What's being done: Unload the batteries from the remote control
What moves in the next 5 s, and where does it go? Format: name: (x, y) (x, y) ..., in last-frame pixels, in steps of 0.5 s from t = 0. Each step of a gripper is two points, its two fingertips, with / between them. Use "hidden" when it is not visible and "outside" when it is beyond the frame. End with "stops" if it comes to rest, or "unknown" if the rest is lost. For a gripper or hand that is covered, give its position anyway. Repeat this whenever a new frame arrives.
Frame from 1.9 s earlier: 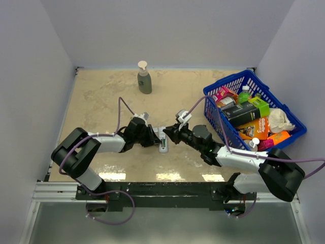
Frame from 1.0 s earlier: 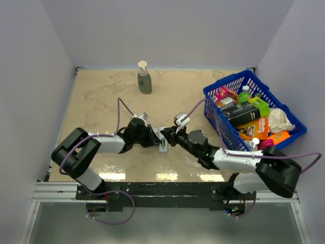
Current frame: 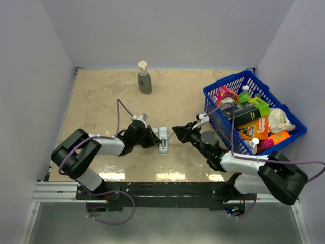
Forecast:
white remote control: (163, 140) (164, 140) (164, 140) (164, 140) (165, 140) (168, 143) (168, 144) (165, 146) stops
small green battery: (164, 143) (165, 143) (165, 143) (165, 143) (166, 144) (168, 146) (168, 147) (167, 150) stops
thin clear-handled screwdriver: (173, 133) (166, 134) (169, 134) (175, 134) (176, 135) (175, 134) (171, 134) (177, 140) (171, 137) (170, 138) (173, 139)
robot's left gripper: (160, 143)/(162, 142) (160, 143)/(162, 142) (160, 143)/(162, 142) (160, 143)/(162, 142) (162, 144)/(164, 143) (164, 146)/(166, 145) (164, 147)/(166, 146) (162, 151)/(164, 150) (163, 151)/(165, 151) (167, 158)/(171, 157) (159, 144)/(163, 143)
robot's right gripper: (173, 128)/(174, 128) (163, 132)/(165, 131) (169, 132)/(170, 132) (174, 130)/(175, 130) (176, 132)/(177, 132) (173, 128)/(174, 128) (167, 128)/(169, 127) (178, 136)/(179, 135) (170, 130)/(171, 129) (167, 130)/(168, 130) (173, 135)/(174, 135)

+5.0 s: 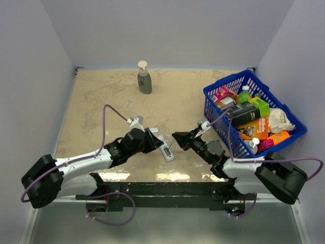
white remote control: (166, 148) (166, 148) (166, 148) (166, 148) (166, 151) (166, 153) (167, 156) stops
small green battery: (168, 151) (168, 151) (168, 151) (168, 151) (167, 154) (166, 157) (163, 160) (150, 158) (141, 157) stops
thin clear-handled screwdriver: (173, 139) (175, 140) (176, 139) (177, 137) (175, 141) (172, 143) (170, 145) (168, 142) (169, 137) (174, 139) (179, 145)
robot's left gripper: (159, 144)/(163, 142) (159, 152)/(163, 151) (162, 154)/(165, 153) (163, 154)/(165, 153) (163, 152)/(163, 152) (161, 152)/(161, 152) (155, 147)/(156, 147) (149, 147)/(150, 146) (122, 144)/(122, 144) (124, 147)/(124, 147) (128, 145)/(133, 143)
robot's right gripper: (172, 135)/(173, 135) (174, 135)/(175, 135) (176, 133)/(176, 133) (177, 131)/(178, 131) (177, 137)/(178, 137) (171, 140)/(172, 140) (168, 137)/(169, 137) (165, 133)/(166, 133) (167, 126)/(168, 125) (171, 121)/(173, 121) (178, 133)/(180, 133)

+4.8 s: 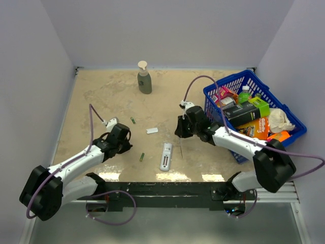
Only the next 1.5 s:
robot's left gripper: (129, 145)/(129, 145) (126, 141)/(139, 138) (130, 130)/(144, 129) (124, 118)/(138, 121)
robot's right gripper: (176, 132)/(178, 132) (177, 132)/(181, 131) (170, 121)/(186, 116) (183, 113)/(198, 106)

